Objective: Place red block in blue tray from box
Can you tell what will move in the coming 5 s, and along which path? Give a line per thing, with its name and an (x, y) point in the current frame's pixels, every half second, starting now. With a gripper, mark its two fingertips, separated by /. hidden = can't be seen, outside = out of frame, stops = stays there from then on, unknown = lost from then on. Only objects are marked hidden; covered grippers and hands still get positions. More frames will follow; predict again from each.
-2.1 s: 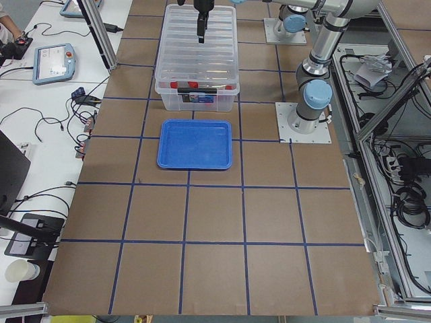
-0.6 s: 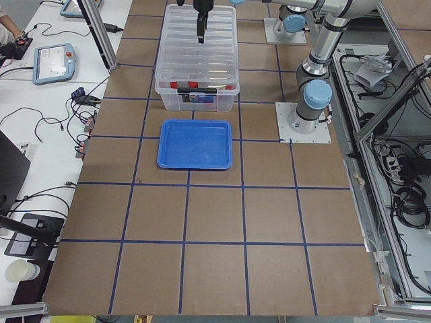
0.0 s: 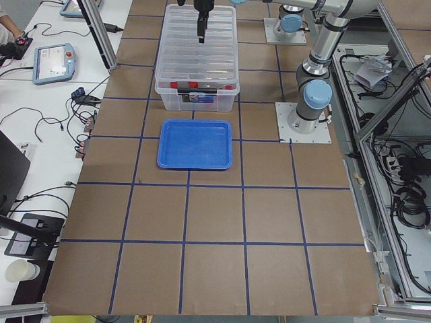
clear plastic box lid: (199, 42) (199, 42) (199, 42) (199, 42) (199, 40) (199, 35) (199, 32) (199, 29) (200, 26) stops
robot's right gripper: outside (200, 3)/outside (199, 7)/outside (199, 9)/(202, 2) (198, 8)/outside (199, 5)/outside (199, 1)/outside outside outside outside outside

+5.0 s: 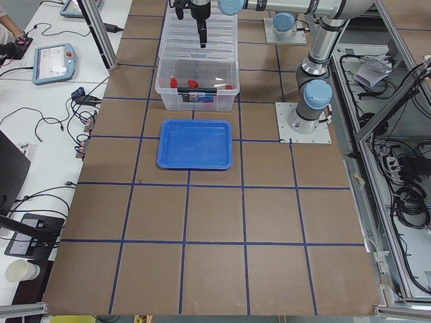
robot's left gripper: (203, 49)/(201, 35) (209, 65)/(203, 52) (213, 76)/(204, 64) (218, 83)/(209, 72) (222, 88)/(213, 77) (223, 90)/(214, 80) (222, 93)/(213, 83) (223, 97)/(214, 87) (221, 98)/(215, 91) (218, 95)/(214, 91) (211, 82)/(208, 78)

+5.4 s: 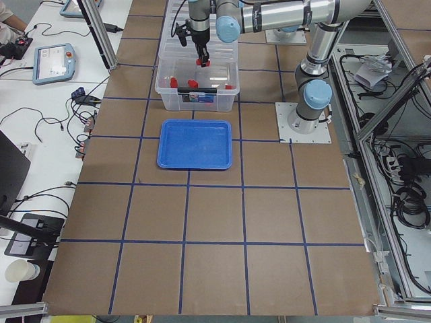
red block: (203, 63) (194, 93) (189, 117) (190, 127) (191, 138) (192, 145) stops
robot's left gripper: (203, 68)/(201, 63) (192, 89)/(192, 84) (186, 130)/(187, 124) (190, 147)/(191, 141) (193, 148)/(194, 142) (189, 141)/(190, 125) (187, 84)/(185, 69) (194, 48)/(195, 35) (201, 41)/(201, 27) (199, 44)/(200, 30) (200, 46)/(200, 32)

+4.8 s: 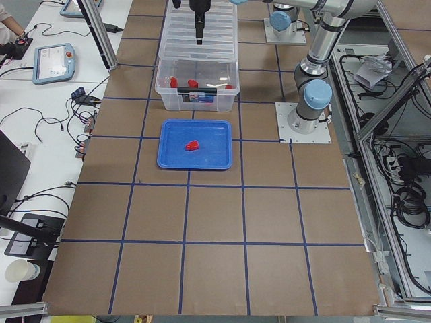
clear plastic box lid: (200, 24) (200, 26) (200, 28) (199, 31) (199, 36) (199, 40) stops
robot's right gripper: outside outside outside outside (208, 3)/outside (208, 6)/outside (208, 7)/outside (208, 7)/outside (207, 1)/outside outside outside

